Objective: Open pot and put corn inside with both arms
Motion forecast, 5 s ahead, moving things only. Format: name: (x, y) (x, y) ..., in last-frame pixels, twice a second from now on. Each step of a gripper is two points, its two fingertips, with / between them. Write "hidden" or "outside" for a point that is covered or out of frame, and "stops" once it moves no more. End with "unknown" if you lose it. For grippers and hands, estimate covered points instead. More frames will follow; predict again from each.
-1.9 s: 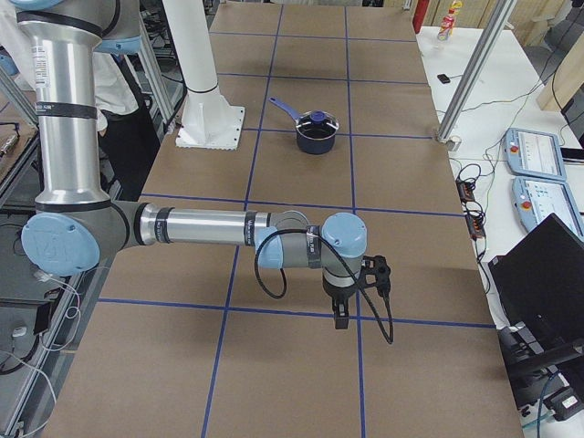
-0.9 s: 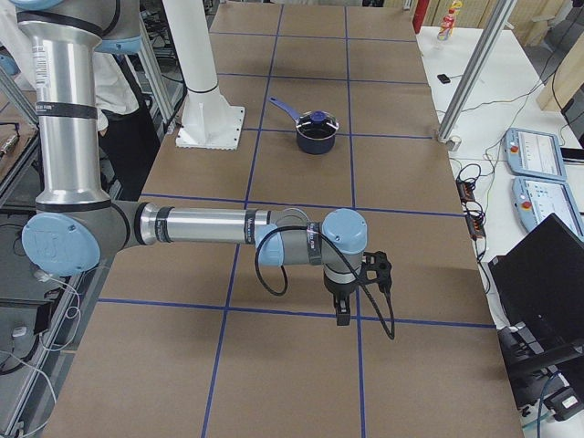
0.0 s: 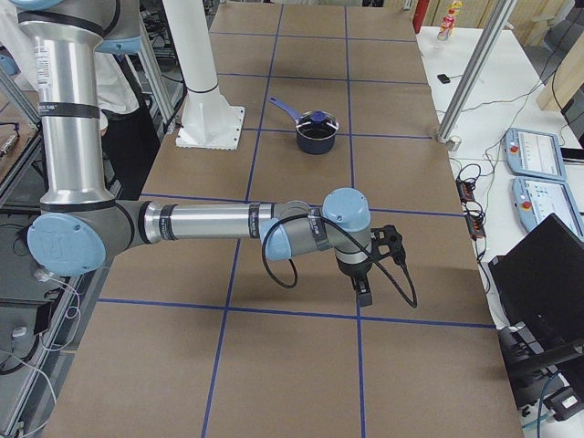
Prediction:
robot's left gripper: outside outside (354, 13)/(351, 20) (344, 50)/(343, 58) (331, 74)/(331, 85) (324, 99)/(324, 112) (319, 111)/(318, 125) (318, 112)/(317, 126) (316, 115)/(315, 127) (316, 117)/(315, 127) (314, 113)/(313, 122)
robot's right gripper: (356, 268)/(367, 299) (361, 251)/(373, 281) (364, 229)/(374, 257) (365, 228)/(374, 256) (364, 229)/(371, 258) stops

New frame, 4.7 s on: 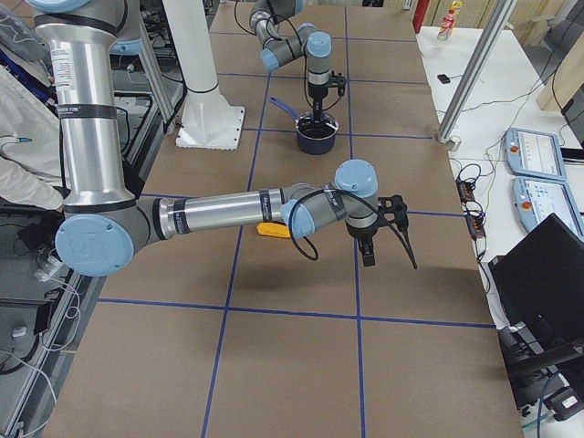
glass pot lid with blue knob: (317, 122) (315, 102) (314, 81) (318, 57) (318, 48) (316, 52) (315, 56) (315, 59) stops
robot's left gripper: (316, 117)/(315, 126) (312, 105)/(311, 114) (315, 72)/(311, 80) (321, 45)/(316, 52) (318, 39)/(311, 45) (316, 48)/(310, 53) (316, 52)/(309, 57) (317, 53)/(310, 58) (324, 43)/(315, 50) (338, 6)/(331, 14) outside
robot's right gripper: (363, 233)/(369, 262) (363, 233)/(369, 261) (362, 233)/(368, 262) (360, 235)/(365, 263) (359, 235)/(365, 263) (360, 235)/(365, 263) (360, 235)/(366, 263) (360, 234)/(366, 262) (359, 226)/(365, 254) (345, 207)/(348, 233) (317, 195)/(318, 219)

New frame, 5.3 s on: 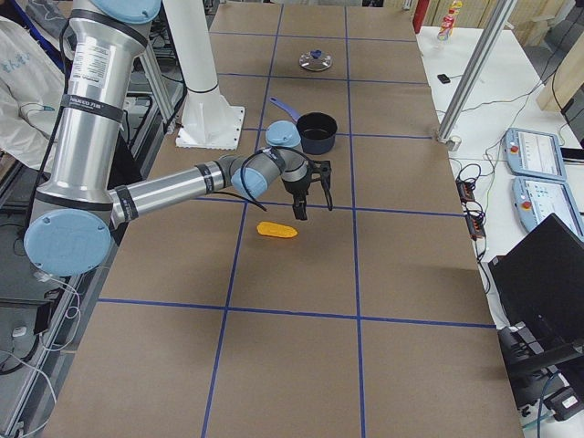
yellow corn cob: (276, 230) (276, 230) (276, 230) (281, 222) (298, 193) (313, 166) (320, 144) (323, 129) (312, 134) stops
robot's right gripper: (305, 197)/(304, 220) (286, 212)/(284, 232) (280, 220)/(278, 240) (279, 227)/(278, 236) (296, 198)/(295, 207) (321, 145)/(320, 152) (332, 120)/(330, 126) (334, 113)/(330, 126) (355, 125)/(351, 140) (379, 182)/(385, 200) (367, 240)/(377, 269)

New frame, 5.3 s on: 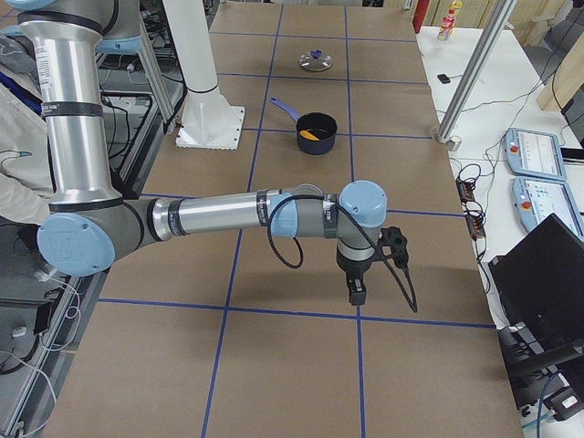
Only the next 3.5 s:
robot's right gripper: (347, 266)/(354, 299) (331, 284)/(335, 319) (329, 284)/(333, 318) (329, 282)/(334, 316) (328, 281)/(333, 314) stops

